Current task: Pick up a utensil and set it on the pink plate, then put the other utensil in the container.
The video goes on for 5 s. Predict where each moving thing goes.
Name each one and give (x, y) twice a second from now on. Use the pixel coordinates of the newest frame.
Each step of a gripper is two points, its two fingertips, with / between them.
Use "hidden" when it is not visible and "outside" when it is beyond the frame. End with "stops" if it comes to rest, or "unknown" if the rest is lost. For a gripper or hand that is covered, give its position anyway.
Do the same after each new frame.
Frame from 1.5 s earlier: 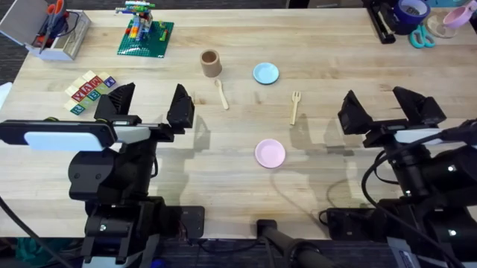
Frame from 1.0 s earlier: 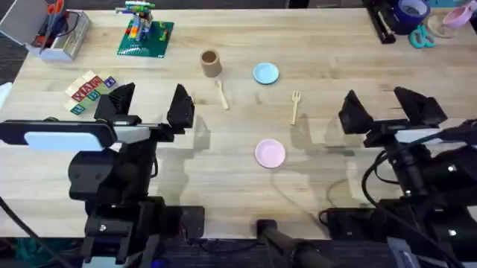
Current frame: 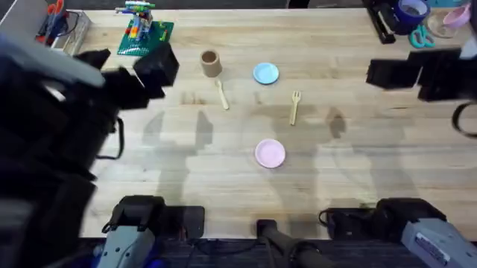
robot's left gripper: (107, 50)/(156, 43) (118, 35)/(166, 26) (136, 34)/(179, 24) (136, 34)/(180, 25) (131, 38)/(175, 29) stops
robot's right gripper: (375, 67)/(424, 65) (381, 57)/(432, 54) (381, 56)/(432, 53) (352, 48)/(392, 52) (311, 57)/(348, 71) (295, 75)/(329, 89) (295, 79)/(330, 90) (286, 77)/(321, 86) (285, 89)/(317, 101) (281, 97)/(310, 110) (282, 99)/(309, 110)

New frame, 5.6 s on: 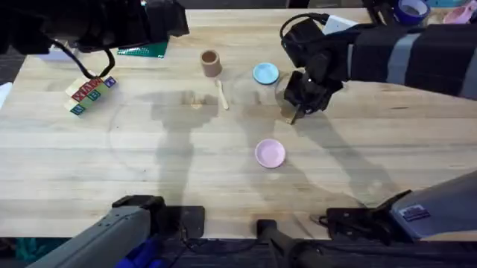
wooden fork: (300, 108) (300, 98) (300, 89) (301, 83) (293, 108) (281, 135) (272, 153) (270, 156) (270, 156) (272, 152) (274, 149)
robot's right gripper: (296, 104)/(299, 105) (298, 104)/(298, 104) (296, 93)/(296, 93) (303, 75)/(303, 75) (287, 110)/(287, 110) (270, 135)/(270, 135) (269, 146)/(269, 146) (266, 152)/(266, 152) (266, 153)/(266, 153) (265, 156)/(269, 146) (260, 167)/(273, 137)

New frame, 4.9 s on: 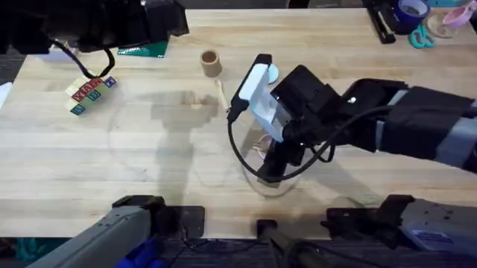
robot's left gripper: (129, 39)/(173, 30) (129, 39)/(173, 30) (129, 39)/(173, 30) (128, 38)/(173, 29) (117, 31)/(162, 24) (82, 14)/(129, 7) (85, 18)/(133, 16) (99, 20)/(138, 42) (126, 36)/(148, 60) (134, 30)/(153, 56) (145, 47)/(161, 68)
robot's right gripper: (260, 167)/(273, 137) (260, 166)/(273, 136) (259, 156)/(274, 124) (258, 133)/(282, 107) (258, 130)/(283, 105) (240, 109)/(267, 85) (211, 93)/(241, 76) (208, 98)/(238, 81) (207, 96)/(238, 83) (199, 88)/(232, 81) (201, 84)/(233, 78)

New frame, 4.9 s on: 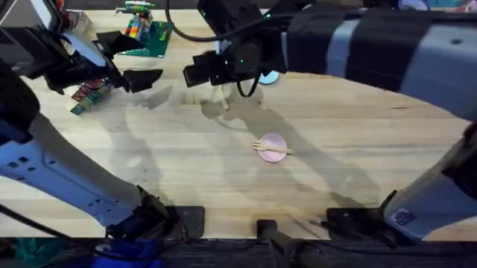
wooden spoon: (222, 94) (222, 94) (222, 94) (222, 94) (222, 94) (221, 95) (220, 98) (218, 85) (208, 34) (201, 5) (202, 2)
robot's right gripper: (199, 79)/(232, 74) (204, 87)/(235, 81) (207, 93)/(236, 84) (207, 97)/(235, 87) (205, 99)/(233, 88) (218, 94)/(218, 94) (218, 95)/(218, 95) (219, 87)/(219, 87) (202, 38)/(202, 38) outside outside

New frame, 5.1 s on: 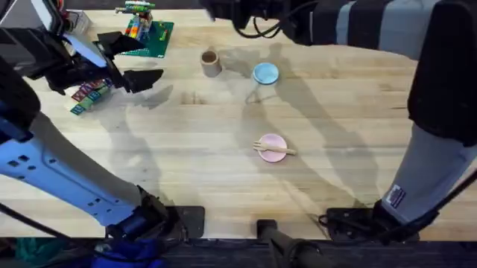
wooden spoon: (202, 2) (202, 6) (195, 23) (194, 31) (200, 23) (202, 22) (197, 32) (201, 39) (202, 42) (202, 46) (202, 52)
robot's right gripper: outside (203, 3)/(203, 3) (196, 22)/(196, 22) (196, 33)/(196, 33) (193, 19)/(193, 19) (203, 26)/(203, 26) (198, 26)/(198, 26) (201, 38)/(201, 38) (203, 44)/(203, 44) (204, 46)/(204, 46) (196, 57)/(211, 36)

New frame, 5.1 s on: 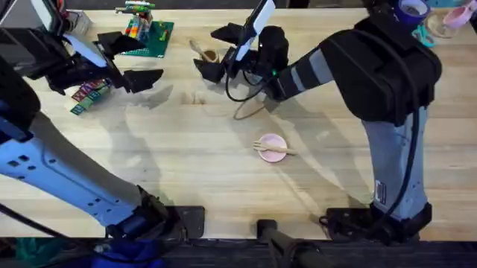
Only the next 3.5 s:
robot's left gripper: (145, 45)/(161, 67) (145, 45)/(161, 67) (145, 45)/(161, 67) (145, 45)/(161, 67) (144, 34)/(159, 56) (147, 31)/(161, 52) (151, 49)/(169, 59) (139, 7)/(172, 22)
robot's right gripper: (196, 58)/(212, 35) (194, 54)/(211, 29) (193, 46)/(211, 24) (208, 33)/(231, 13) (213, 27)/(238, 7) (215, 26)/(242, 5) (216, 25)/(243, 5) (240, 28)/(268, 12)

